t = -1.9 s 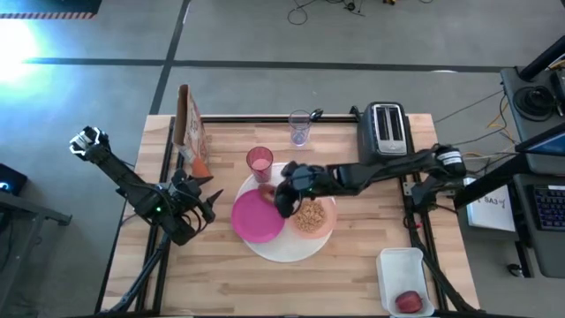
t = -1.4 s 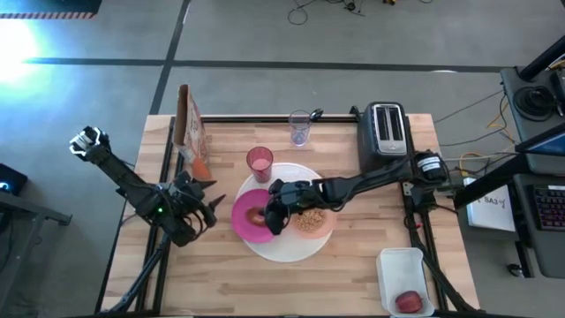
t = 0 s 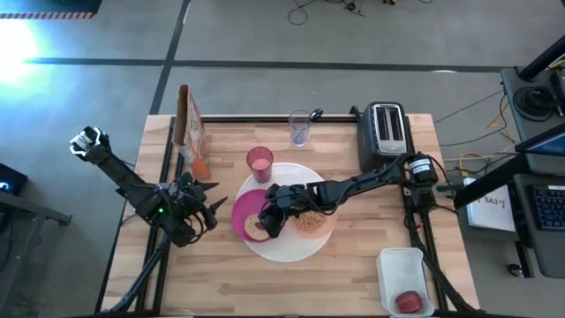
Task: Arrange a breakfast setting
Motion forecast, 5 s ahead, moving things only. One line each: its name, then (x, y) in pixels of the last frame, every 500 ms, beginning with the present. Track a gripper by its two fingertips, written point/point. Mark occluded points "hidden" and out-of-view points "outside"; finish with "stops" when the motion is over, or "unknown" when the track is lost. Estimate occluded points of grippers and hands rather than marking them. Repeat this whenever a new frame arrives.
red apple: (408, 302) (408, 302) (408, 302) (408, 302) hidden hidden hidden hidden hidden hidden (395, 280)
robot's left gripper: (220, 184)/(227, 197) (220, 184)/(227, 197) (220, 183)/(227, 196) (219, 181)/(226, 195) (218, 178)/(225, 192) (217, 174)/(225, 188) stops
robot's right gripper: (259, 213)/(260, 212) (268, 219)/(269, 215) (309, 223)/(315, 218) (354, 264)/(364, 256) (397, 300)/(402, 287) (418, 306)/(420, 292) (420, 312)/(420, 298) (416, 313)/(413, 299) (412, 311)/(410, 298) (412, 311)/(410, 302) (404, 300)/(404, 291)

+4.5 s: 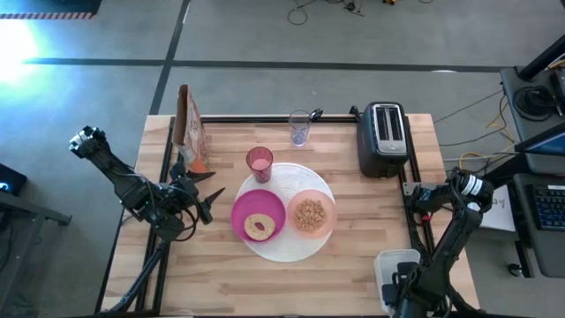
red apple: hidden (395, 280) (380, 256) (355, 216) (328, 191) (301, 170) (290, 172) (288, 178) (287, 185) (286, 192) (286, 191)
robot's right gripper: (412, 311)/(410, 302) (404, 300)/(404, 291) (407, 277)/(408, 270) (365, 222)/(368, 214) (335, 179)/(340, 176) (303, 168)/(309, 165) (291, 175)/(297, 172) (286, 181)/(291, 177) stops

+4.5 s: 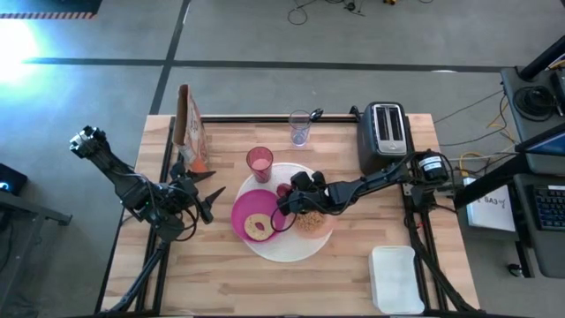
robot's right gripper: (284, 186)/(290, 182) (284, 184)/(290, 179) (293, 167)/(299, 162) (302, 139)/(308, 137) (307, 130)/(317, 128) (313, 122)/(323, 122) (313, 118)/(323, 118) (311, 113)/(321, 113) (315, 111)/(319, 111) stops

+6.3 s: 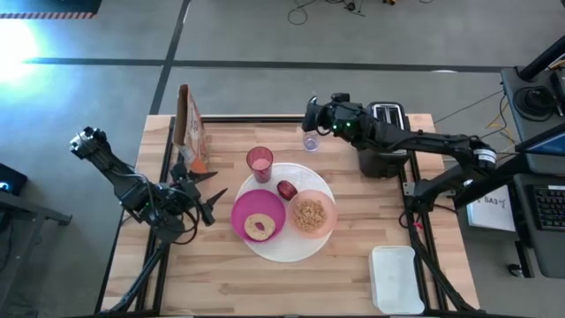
spoon with teal handle: (312, 116) (307, 112) (293, 129) (280, 154) (269, 177) (266, 188) (266, 191) (266, 189) (267, 189) (272, 212) (276, 221)
robot's left gripper: (218, 173)/(227, 187) (217, 170)/(226, 184) (233, 188)/(239, 204) (251, 190)/(258, 206) (260, 184)/(268, 199) (262, 183)/(268, 193) (264, 185)/(266, 188) (265, 187)/(265, 187) (266, 188)/(266, 188) (276, 211)/(276, 211) (281, 226)/(281, 226)
robot's right gripper: (316, 101)/(316, 101) (320, 98)/(320, 98) (305, 112)/(305, 112) (294, 149)/(294, 149) (283, 166)/(283, 166) (283, 177)/(283, 177) (284, 182)/(284, 182) (283, 179)/(283, 178) (284, 185)/(283, 176) (298, 196)/(296, 185) (295, 216)/(290, 203)

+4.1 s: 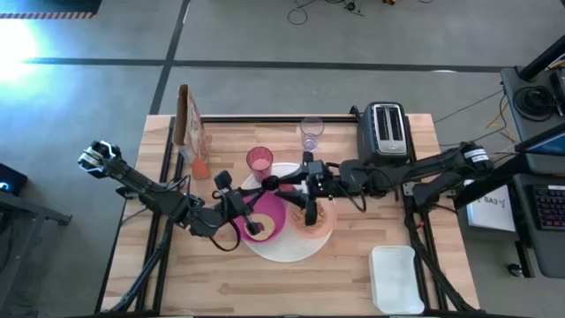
spoon with teal handle: (267, 189) (274, 217) (277, 222) (287, 221) (294, 221) (292, 219) (292, 214) (297, 201) (318, 185) (337, 203) (346, 209)
robot's left gripper: (266, 188)/(266, 188) (277, 219)/(277, 219) (282, 227)/(282, 227) (293, 227)/(293, 227) (298, 227)/(298, 227) (298, 227)/(298, 227) (298, 224)/(297, 230) (292, 206)/(293, 223) (280, 197)/(283, 214) (266, 192)/(269, 209) (252, 184)/(255, 202)
robot's right gripper: (286, 184)/(285, 173) (300, 201)/(297, 190) (295, 217)/(290, 204) (298, 223)/(292, 209) (297, 221)/(293, 213) (295, 216)/(295, 216) (294, 215)/(294, 215) (295, 195)/(295, 195) (315, 184)/(315, 184) (337, 196)/(337, 196) (344, 206)/(344, 206)

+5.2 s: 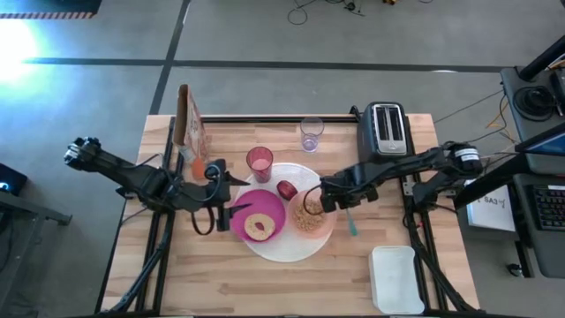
spoon with teal handle: (347, 209) (342, 211) (337, 212) stops
robot's left gripper: (250, 184)/(252, 202) (249, 184)/(251, 202) (249, 184)/(251, 202) (249, 184)/(251, 202) (247, 182)/(249, 199) (238, 175)/(241, 193) (240, 178)/(243, 195) stops
robot's right gripper: (340, 206)/(340, 206) (335, 210)/(335, 210) (330, 209)/(330, 209) (328, 209)/(330, 209) (333, 200)/(335, 199) (342, 180)/(343, 179) (345, 183)/(345, 181) (346, 192)/(345, 190) (346, 189)/(346, 187) (346, 189)/(345, 187) (351, 192)/(351, 189)

